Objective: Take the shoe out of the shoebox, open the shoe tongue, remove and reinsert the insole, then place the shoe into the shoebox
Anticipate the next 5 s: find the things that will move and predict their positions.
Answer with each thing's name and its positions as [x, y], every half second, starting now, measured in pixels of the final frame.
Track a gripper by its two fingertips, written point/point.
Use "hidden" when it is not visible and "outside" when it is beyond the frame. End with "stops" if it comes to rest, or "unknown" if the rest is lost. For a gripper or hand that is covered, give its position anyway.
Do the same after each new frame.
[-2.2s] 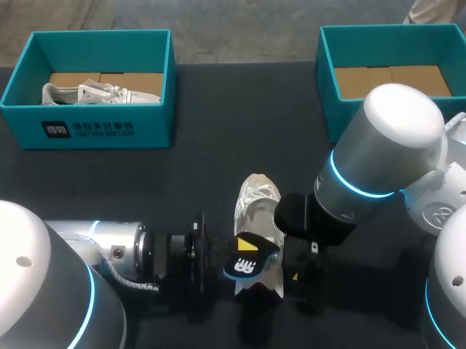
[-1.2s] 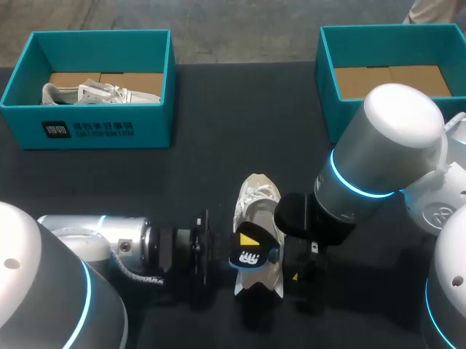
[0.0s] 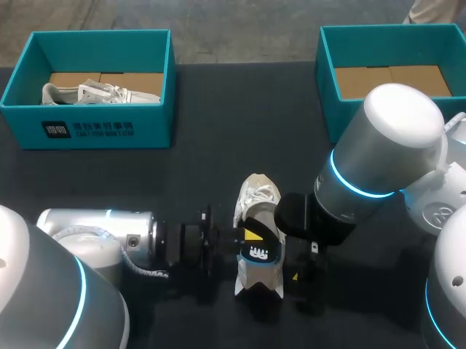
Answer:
robot's left gripper: [261, 241]/[261, 243] [262, 240]/[262, 243] [264, 233]/[264, 249] [265, 233]/[264, 247] [266, 223]/[265, 237] [266, 227]/[264, 243] [261, 244]/[260, 248] [258, 253]/[258, 256] [256, 249]/[256, 252] [258, 244]/[258, 247] [263, 240]/[263, 242]

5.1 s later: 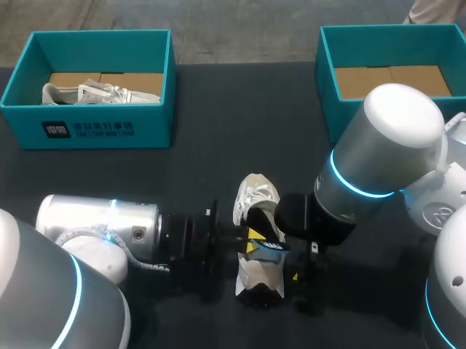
robot's left gripper: [264, 240]/[263, 243] [265, 240]/[264, 250] [265, 242]/[263, 253] [266, 249]/[265, 252] [262, 249]/[261, 251] [262, 244]/[261, 246] [266, 240]/[265, 247] [268, 240]/[266, 250] [267, 247]/[266, 249] [262, 248]/[262, 250] [262, 245]/[262, 247]

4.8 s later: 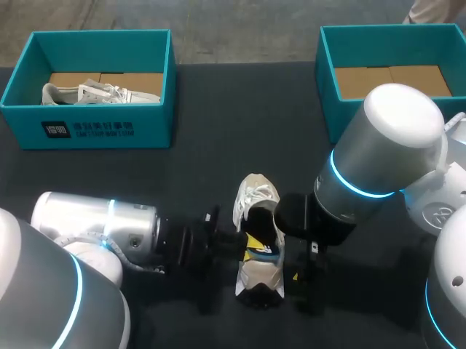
robot's left gripper: [262, 249]/[262, 251] [265, 243]/[264, 245] [268, 236]/[265, 251] [266, 248]/[265, 251] [262, 247]/[261, 250] [265, 245]/[264, 247] [268, 238]/[264, 254] [263, 249]/[262, 251] [263, 248]/[262, 251] [264, 237]/[258, 257] [253, 230]/[245, 255]

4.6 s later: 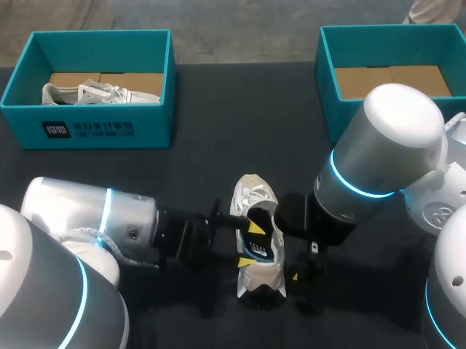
robot's left gripper: [263, 235]/[256, 257] [250, 229]/[241, 255] [231, 230]/[216, 255] [214, 231]/[194, 252] [215, 230]/[191, 248] [214, 217]/[205, 222] [216, 216]/[215, 216] [227, 220]/[226, 220] [241, 230]/[240, 230] [242, 238]/[241, 237] [243, 250]/[242, 250]
robot's right gripper: [299, 278]/[300, 240] [299, 278]/[300, 240] [299, 278]/[300, 240] [316, 274]/[315, 236] [365, 261]/[359, 223] [387, 257]/[379, 219] stops

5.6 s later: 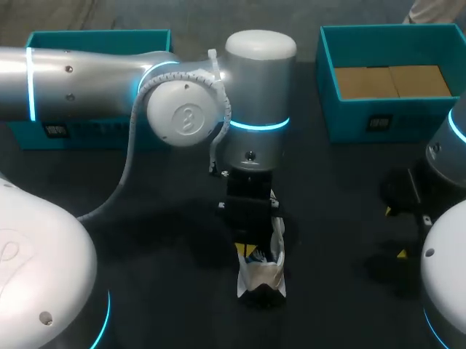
robot's left gripper: [245, 254]/[244, 254] [246, 256]/[246, 256] [245, 262]/[244, 262] [248, 269]/[247, 269] [255, 267]/[254, 267] [250, 258]/[250, 258] [250, 272]/[249, 272] [257, 270]/[257, 270] [256, 272]/[255, 272] [260, 281]/[259, 281] [258, 266]/[257, 266]

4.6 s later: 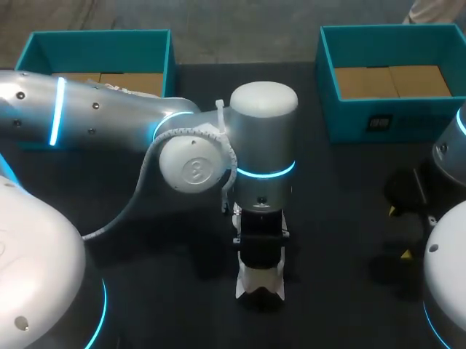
robot's left gripper: [260, 280]/[260, 280] [254, 268]/[254, 268] [259, 269]/[258, 269] [252, 275]/[251, 275] [267, 268]/[266, 268] [258, 254]/[257, 254] [261, 250]/[252, 250] [276, 245]/[237, 249] [278, 240]/[236, 244] [278, 232]/[236, 235] [283, 222]/[240, 223]

